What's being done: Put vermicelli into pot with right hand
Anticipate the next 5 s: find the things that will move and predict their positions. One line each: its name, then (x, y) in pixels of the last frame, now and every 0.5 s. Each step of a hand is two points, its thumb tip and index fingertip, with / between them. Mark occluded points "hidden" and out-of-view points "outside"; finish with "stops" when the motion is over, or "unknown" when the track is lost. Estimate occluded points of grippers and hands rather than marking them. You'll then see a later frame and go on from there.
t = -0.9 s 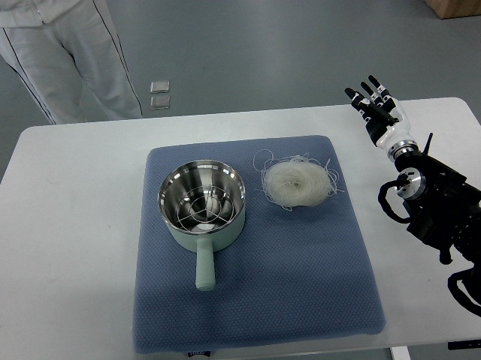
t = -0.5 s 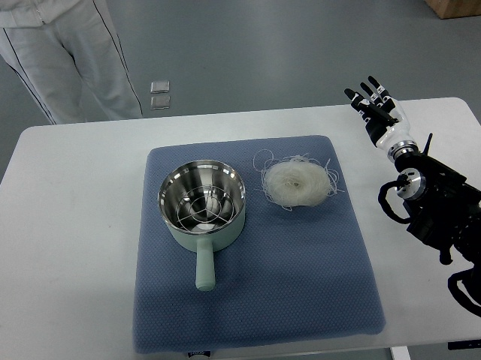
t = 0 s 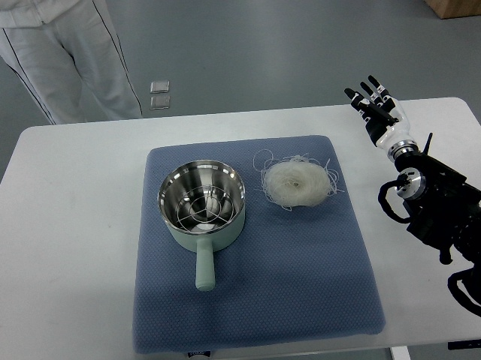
white vermicelli bundle: (298, 182) (298, 182) (298, 182) (298, 182) (298, 182) (297, 182) (296, 183) (295, 183) (298, 151) (289, 89) (235, 95)
right robot hand: (346, 91)/(371, 77) (328, 90)/(350, 76) (326, 86)/(344, 50) (315, 135)/(284, 84) (331, 180)/(280, 154) (325, 183)/(281, 161) (318, 186)/(282, 167) (311, 189)/(283, 173) (307, 151)/(292, 129) (296, 87)/(280, 65) (245, 91)/(223, 69)

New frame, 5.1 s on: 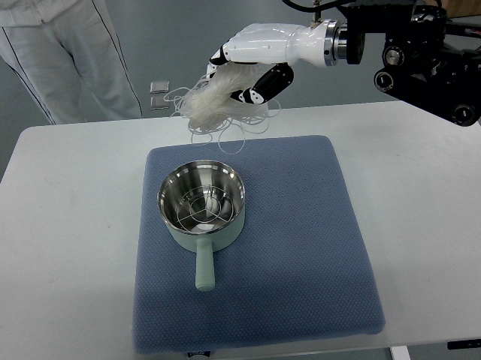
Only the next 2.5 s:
white vermicelli bundle: (221, 100) (197, 177) (200, 185) (202, 193) stops
right robot hand: (232, 95)/(209, 73) (204, 171)/(182, 149) (213, 182)/(177, 152) (222, 193)/(171, 155) (254, 141)/(230, 100) (285, 88)/(289, 44)

